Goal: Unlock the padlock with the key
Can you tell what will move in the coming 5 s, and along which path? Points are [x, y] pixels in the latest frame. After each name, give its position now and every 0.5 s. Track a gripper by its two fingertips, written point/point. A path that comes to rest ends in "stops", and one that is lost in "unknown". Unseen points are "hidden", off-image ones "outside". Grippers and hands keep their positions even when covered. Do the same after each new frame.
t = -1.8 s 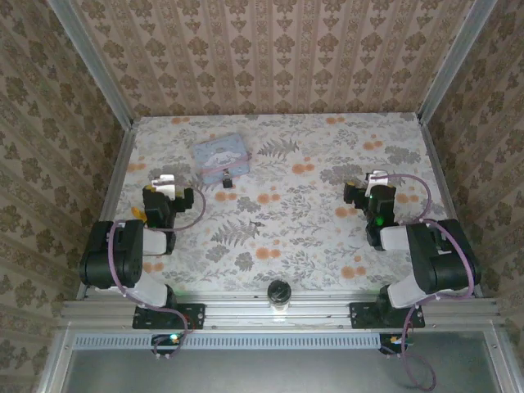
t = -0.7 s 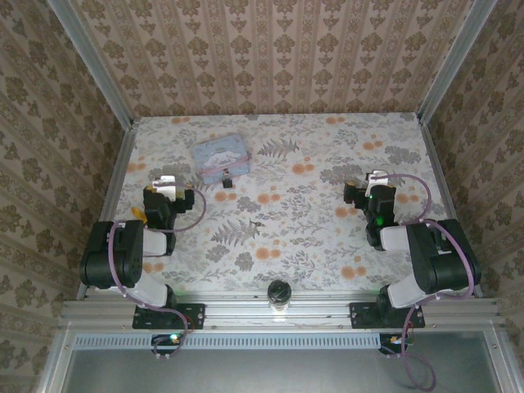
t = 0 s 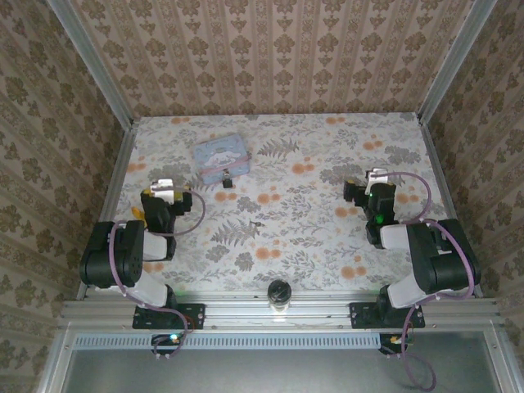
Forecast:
robot's left gripper: [154, 188]/[183, 187] [154, 188]/[183, 187] [147, 178]/[179, 175] [170, 186]/[199, 182] [183, 200]/[210, 194] [178, 206]/[204, 198] [177, 209]/[203, 200] stops
robot's right gripper: [353, 181]/[381, 183] [358, 172]/[388, 175] [356, 178]/[386, 181] [329, 186]/[360, 182] [291, 214]/[308, 205] [268, 225]/[278, 217] [261, 228]/[269, 221] [259, 231]/[267, 223] [257, 231]/[263, 225] [259, 230]/[263, 226] [262, 228]/[262, 227]

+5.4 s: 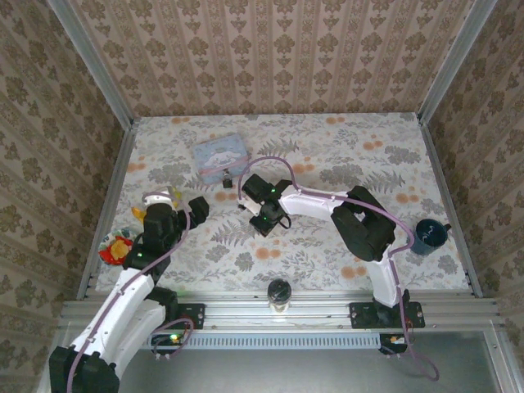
clear bottle with black cap: [279, 295] [279, 295] [279, 295] [279, 295] [279, 295] [279, 294] [279, 289] [277, 278] [277, 271] stops
robot's left gripper: [176, 209]/[201, 199] [174, 211]/[199, 200] [192, 201]/[212, 192] [212, 190]/[227, 191] [238, 201]/[250, 215] [245, 194]/[254, 203] [247, 188]/[255, 196] [249, 189]/[251, 191] [246, 189]/[246, 189] [244, 189]/[245, 189] [249, 192]/[249, 192]
robot's right gripper: [262, 227]/[262, 226] [264, 215]/[264, 215] [263, 200]/[263, 200] [251, 185]/[251, 185] [250, 185]/[250, 184] [248, 188]/[248, 187] [247, 189]/[248, 189] [247, 189]/[248, 189] [246, 191]/[249, 188] [259, 197]/[270, 191] [277, 198]/[289, 197]

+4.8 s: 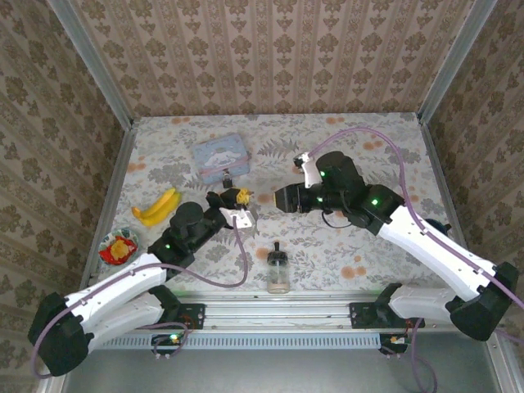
small silver key: [251, 193] [251, 193] [255, 192] [260, 192] [264, 192] [261, 192] [260, 192] [259, 191] [260, 190] [263, 189] [257, 189]
robot's left gripper: [246, 190]/[247, 190] [248, 188]/[248, 189] [247, 189]/[247, 189] [248, 190]/[248, 191] [262, 188]/[263, 188] [259, 184]/[259, 184] [259, 184]/[259, 184] [257, 183]/[258, 183] [240, 182]/[259, 203] [199, 172]/[229, 189] [231, 181]/[239, 183]
robot's right gripper: [275, 197]/[287, 193] [273, 199]/[283, 199] [266, 201]/[271, 201] [265, 198]/[272, 198] [267, 195]/[275, 194] [265, 192]/[271, 191] [263, 192]/[268, 191] [262, 193]/[262, 193] [265, 189]/[265, 189] [269, 188]/[269, 188] [262, 193]/[262, 193]

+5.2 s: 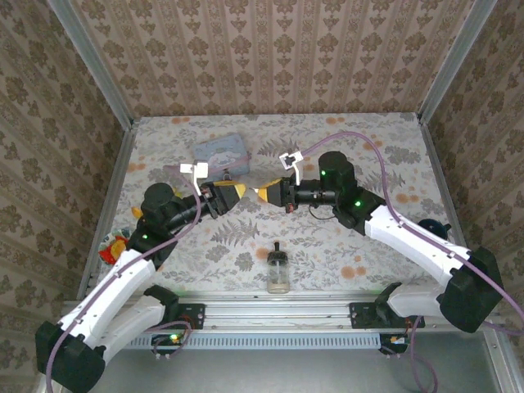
robot's left gripper: [238, 184]/[244, 186] [246, 185]/[250, 187] [247, 181]/[249, 183] [248, 180]/[249, 180] [247, 183]/[247, 183] [243, 188]/[244, 188] [248, 188]/[249, 188] [248, 185]/[248, 185] [247, 183]/[247, 184] [245, 183]/[245, 183] [222, 173]/[236, 180]

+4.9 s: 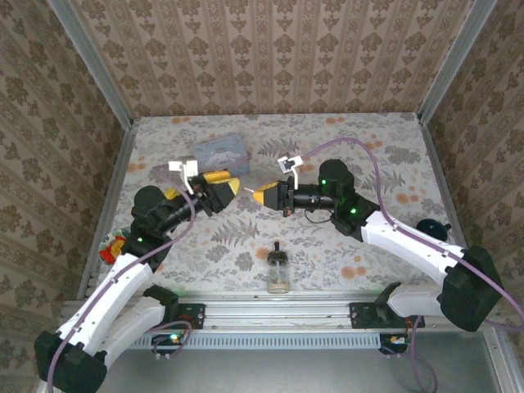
small silver key: [251, 191] [279, 195] [287, 196] [290, 197] [292, 198] [294, 197] [295, 196] [294, 196] [293, 195] [294, 196] [297, 204]
robot's left gripper: [229, 174]/[238, 181] [198, 186]/[223, 183] [201, 198]/[228, 191] [209, 189]/[238, 184] [217, 183]/[245, 182] [217, 182]/[237, 181] [223, 180]/[237, 179] [224, 180]/[236, 179] [224, 178]/[236, 177] [226, 176]/[233, 175] [238, 185]/[245, 184]
robot's right gripper: [255, 194]/[256, 194] [280, 197]/[280, 197] [289, 199]/[290, 199] [293, 200]/[293, 200] [295, 202]/[295, 202] [297, 200]/[298, 200] [298, 201]/[298, 201] [296, 200]/[297, 200] [296, 200]/[296, 200] [296, 199]/[296, 199] [299, 207]/[299, 207]

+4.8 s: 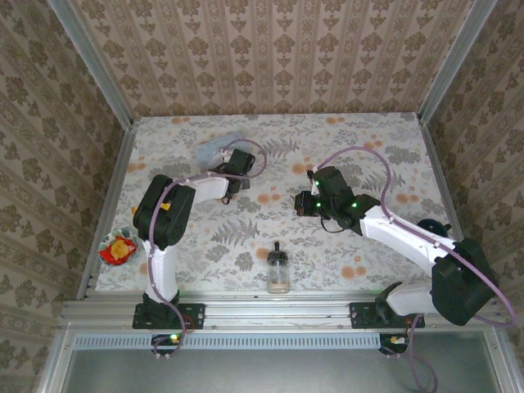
small silver key: [295, 197] [301, 214] [308, 227] [300, 224] [293, 222] [290, 219] stops
light blue tin box: [223, 156] [241, 175] [251, 188] [253, 187] [256, 185] [257, 185] [257, 185] stops
robot's left gripper: [230, 178]/[238, 177] [246, 196]/[254, 195] [260, 212]/[268, 210] [265, 210]/[272, 207] [272, 206]/[279, 203] [274, 207]/[280, 204] stops
robot's right gripper: [297, 202]/[297, 202] [303, 217]/[304, 217] [309, 229]/[309, 229] [304, 224]/[304, 224] [295, 224]/[295, 224] [290, 219]/[290, 219] [288, 219]/[289, 219] [291, 226]/[291, 226] [288, 224]/[288, 224] stops

